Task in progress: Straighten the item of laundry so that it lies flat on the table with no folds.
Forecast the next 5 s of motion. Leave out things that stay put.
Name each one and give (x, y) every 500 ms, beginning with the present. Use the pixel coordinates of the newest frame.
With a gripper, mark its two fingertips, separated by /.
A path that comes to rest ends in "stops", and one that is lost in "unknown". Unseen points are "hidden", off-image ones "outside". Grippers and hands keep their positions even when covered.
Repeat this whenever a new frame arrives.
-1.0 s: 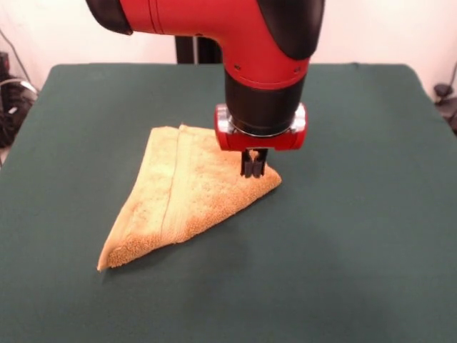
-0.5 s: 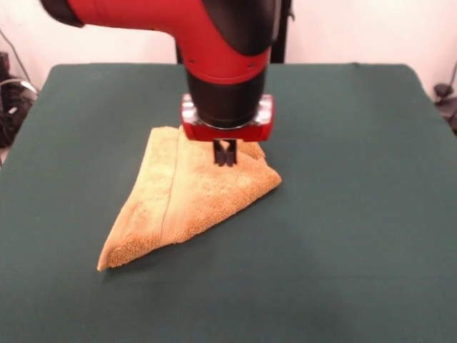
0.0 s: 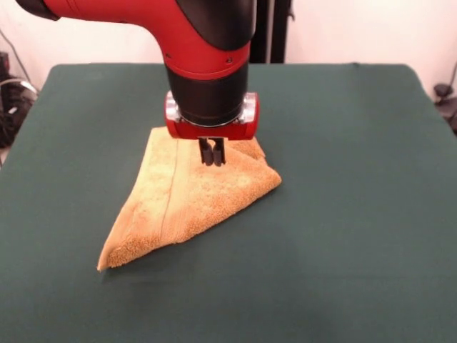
gripper: (213, 162)/(213, 162) (221, 165)/(221, 165) (257, 168)/(257, 168) (273, 171)/(273, 171) (272, 171)/(272, 171) (263, 170)/(263, 170) stops

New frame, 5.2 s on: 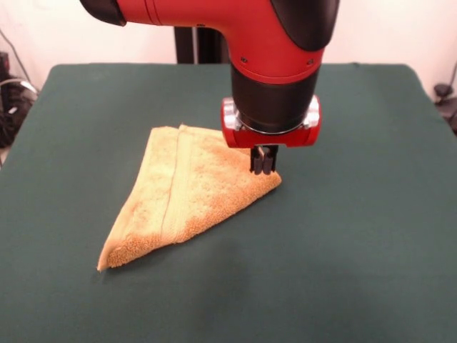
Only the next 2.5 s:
gripper: (262, 171)/(262, 171) (276, 171)/(248, 171) (280, 171)/(248, 171) (280, 172)/(248, 172) (281, 173)/(249, 173) (283, 173)/(251, 173)

